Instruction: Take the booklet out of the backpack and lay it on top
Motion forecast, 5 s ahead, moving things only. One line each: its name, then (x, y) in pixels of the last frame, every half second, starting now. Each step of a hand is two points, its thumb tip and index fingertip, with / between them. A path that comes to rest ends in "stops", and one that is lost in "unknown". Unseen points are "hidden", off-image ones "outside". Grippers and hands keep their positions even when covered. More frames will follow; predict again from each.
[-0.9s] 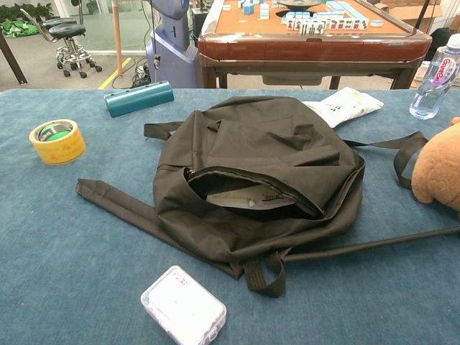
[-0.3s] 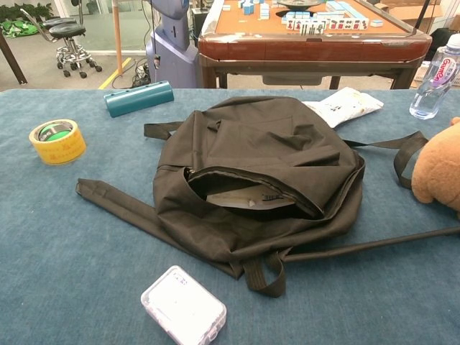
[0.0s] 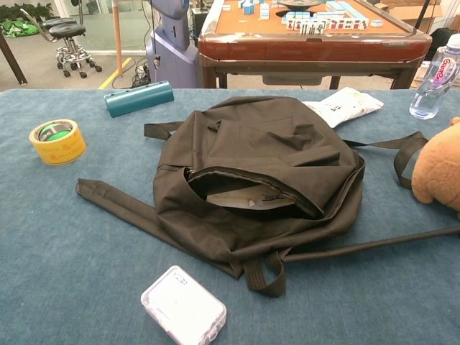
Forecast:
black backpack: (257, 180) (257, 180) (257, 180) (257, 180) (257, 177) (258, 166) (255, 160) (253, 156) (253, 162) (250, 164) (246, 163)
left robot hand: outside outside (162, 194)/(209, 138) (218, 186)/(244, 150) (226, 145)/(230, 132) (205, 100)/(199, 84) (190, 95)/(184, 82) (177, 92)/(171, 81) stops
right robot hand: outside outside outside outside outside outside (300, 202)/(275, 176) (287, 208)/(261, 181) (285, 215)/(258, 187) (272, 217)/(246, 189) (262, 214)/(238, 184)

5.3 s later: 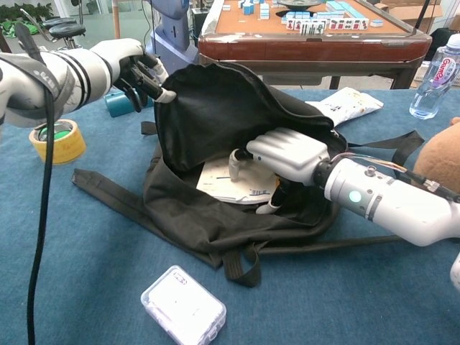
black backpack: (243, 162) (242, 158) (239, 154) (239, 152) (240, 151) (242, 156) (243, 164) (242, 169) stops
white and yellow booklet: (241, 168) (238, 161) (235, 155) (238, 153) (252, 128) (305, 42) (354, 5) (331, 39) (281, 102) (281, 164) (284, 176)
left robot hand: (175, 95)/(170, 84) (176, 94)/(171, 83) (177, 93)/(172, 82) (176, 93)/(171, 82) (170, 94)/(168, 83) (168, 122)/(177, 99) (150, 143)/(172, 107) (130, 134)/(153, 96) (107, 120)/(128, 83) (58, 117)/(76, 81) outside
right robot hand: (257, 211)/(234, 179) (254, 194)/(236, 170) (249, 176)/(235, 162) (249, 164)/(244, 158) (263, 118)/(259, 106) (302, 29)/(298, 9) outside outside (296, 74)/(282, 57) (348, 101)/(302, 30) outside

